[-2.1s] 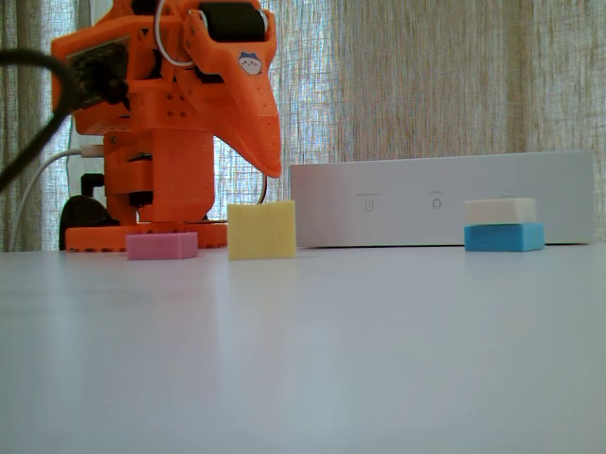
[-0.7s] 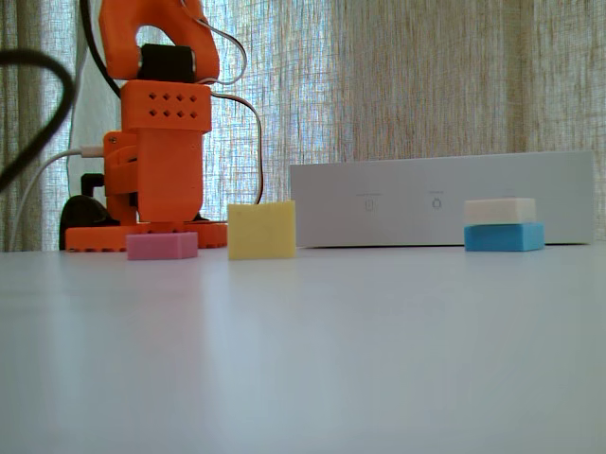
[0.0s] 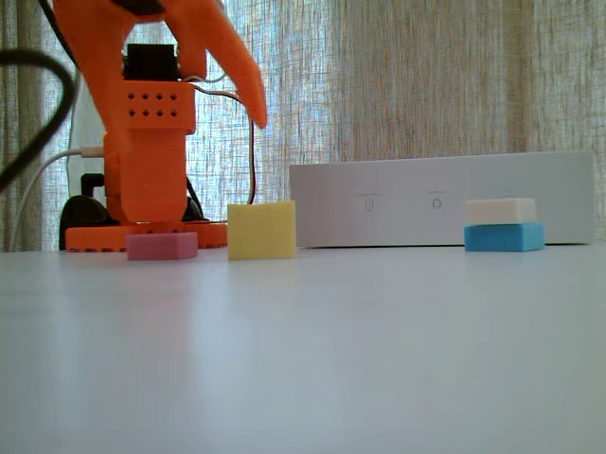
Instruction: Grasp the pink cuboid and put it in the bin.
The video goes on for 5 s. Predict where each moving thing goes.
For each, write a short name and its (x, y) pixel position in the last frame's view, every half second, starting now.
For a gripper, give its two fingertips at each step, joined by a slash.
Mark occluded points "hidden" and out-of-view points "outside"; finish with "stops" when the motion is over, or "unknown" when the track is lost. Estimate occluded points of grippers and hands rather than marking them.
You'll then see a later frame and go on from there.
pink cuboid: (162, 246) (162, 246) (162, 246) (160, 246) (157, 247) (156, 247) (154, 247) (135, 247) (205, 89) hidden hidden
orange gripper: (125, 154)/(262, 128) (103, 214)/(236, 191) (100, 252)/(221, 240) (98, 259)/(191, 254) (98, 259)/(182, 257) (103, 259)/(188, 256) (112, 258)/(192, 256) (119, 255)/(169, 257) (187, 94)/(233, 96) outside outside

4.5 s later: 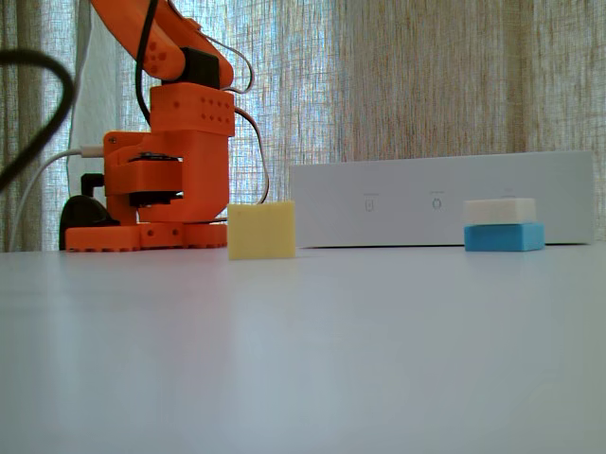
orange gripper: outside outside outside (443, 9)/(440, 0) outside (250, 126)/(266, 64) (237, 179)/(246, 156) (235, 177)/(237, 174) stops

